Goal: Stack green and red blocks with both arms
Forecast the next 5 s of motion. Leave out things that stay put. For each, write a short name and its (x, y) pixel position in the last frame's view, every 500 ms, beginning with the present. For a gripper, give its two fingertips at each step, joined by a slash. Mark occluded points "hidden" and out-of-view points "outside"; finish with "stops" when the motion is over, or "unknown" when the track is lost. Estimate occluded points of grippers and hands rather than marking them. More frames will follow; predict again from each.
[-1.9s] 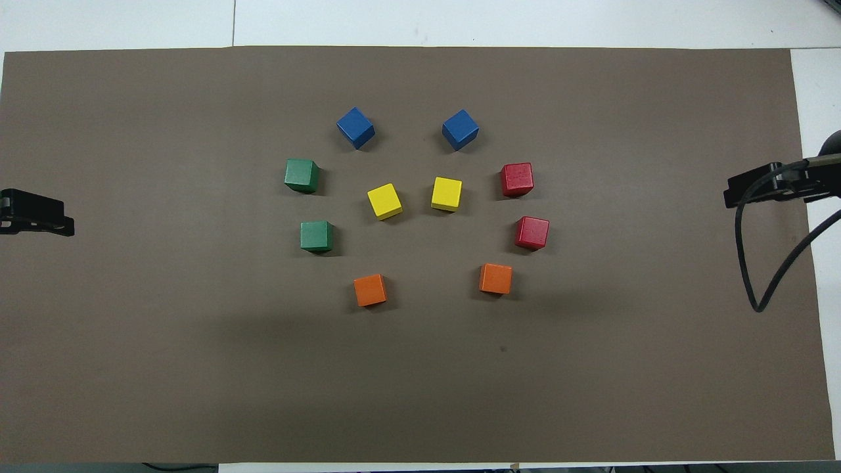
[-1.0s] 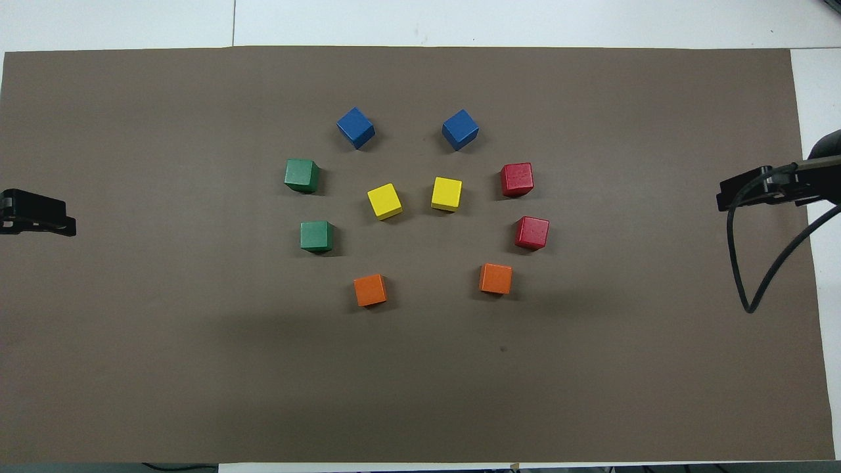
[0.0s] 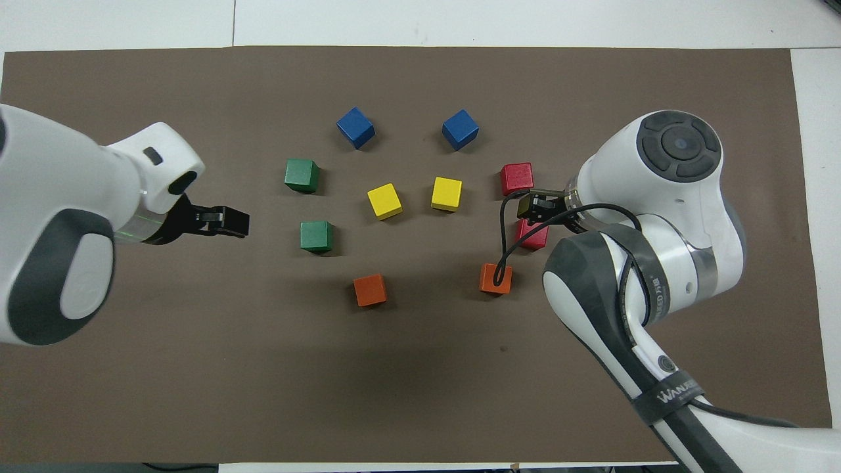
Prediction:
green block: (315, 236) (315, 236) (315, 236) (315, 236) (315, 236) (299, 233) (263, 226) (133, 239) (106, 258) (126, 264) (132, 267)
red block: (532, 233) (532, 233) (532, 233) (532, 233) (532, 233) (547, 227) (577, 214) (653, 189) (651, 191) (646, 194) (644, 194)
robot's left gripper: (233, 228)/(173, 228) (314, 230)/(265, 227) (334, 237)/(288, 233) (340, 236)/(296, 231) (341, 241)/(299, 235) (333, 241)/(307, 238) (280, 225)/(252, 225) (142, 244)/(112, 245) (121, 262)/(92, 262) (141, 268)/(115, 268) (147, 269)/(120, 270)
robot's right gripper: (589, 229)/(535, 219) (578, 232)/(528, 221) (569, 230)/(522, 218) (567, 229)/(520, 218) (563, 229)/(517, 219) (556, 230)/(513, 220) (572, 224)/(544, 223) (675, 179)/(647, 183) (665, 186)/(639, 190) (662, 187)/(636, 191) (658, 189)/(633, 193)

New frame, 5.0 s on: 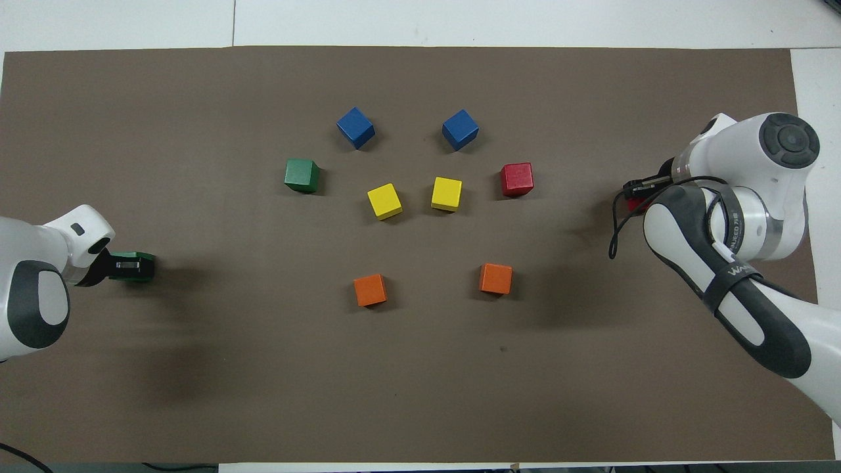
green block: (301, 175) (301, 175) (301, 175) (301, 175) (301, 175) (301, 175) (301, 175) (303, 177) (302, 182) (234, 173) (95, 227)
red block: (516, 179) (516, 179) (516, 179) (516, 179) (516, 179) (516, 179) (520, 179) (615, 159) (679, 157) (673, 174) (664, 183)
robot's left gripper: (147, 269)/(120, 270) (150, 268)/(112, 268) (127, 227)/(76, 221) (239, 182)/(189, 174) (302, 178)/(256, 171) (307, 170)/(263, 164) (320, 170)/(277, 164) (323, 175)/(284, 169) (316, 184)/(291, 180) (196, 179)/(166, 179) (98, 231)/(68, 230)
robot's right gripper: (658, 189)/(632, 193) (674, 183)/(628, 190) (671, 148)/(615, 154) (577, 154)/(524, 156) (557, 151)/(508, 151) (542, 166)/(496, 166) (531, 181)/(503, 181) (611, 150)/(581, 153) (696, 158)/(666, 163) (685, 179)/(657, 184) (680, 186)/(652, 191)

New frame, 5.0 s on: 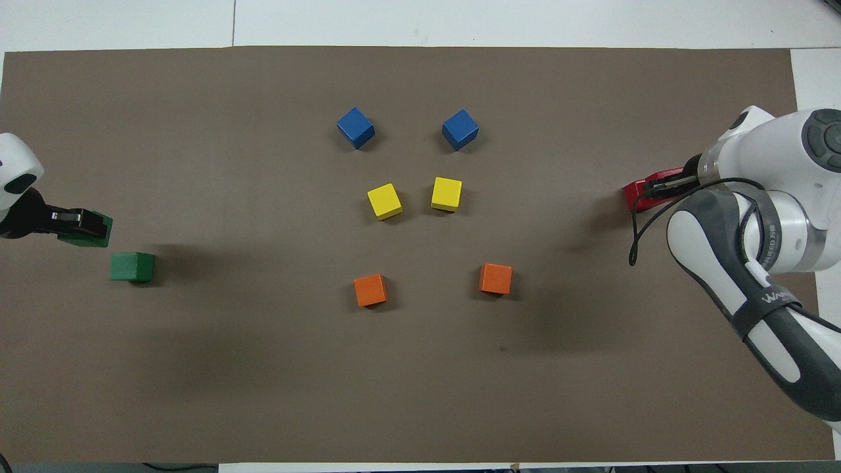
green block: (87, 230) (101, 252) (108, 260) stops
robot's left gripper: (97, 232)/(67, 232) (115, 254)/(86, 253) (121, 263)/(92, 263) (121, 265)/(93, 265) (126, 267)/(89, 266) (125, 265)/(75, 263) (68, 235)/(8, 236) (78, 216)/(12, 223) (84, 222)/(16, 229) (76, 255)/(6, 262) (82, 257)/(12, 265)
robot's right gripper: (680, 186)/(652, 191) (676, 184)/(648, 189) (669, 184)/(641, 189) (669, 184)/(641, 189) (669, 184)/(641, 189) (681, 182)/(633, 191) (696, 175)/(645, 185) (733, 182)/(673, 192) (790, 204)/(719, 211) stops

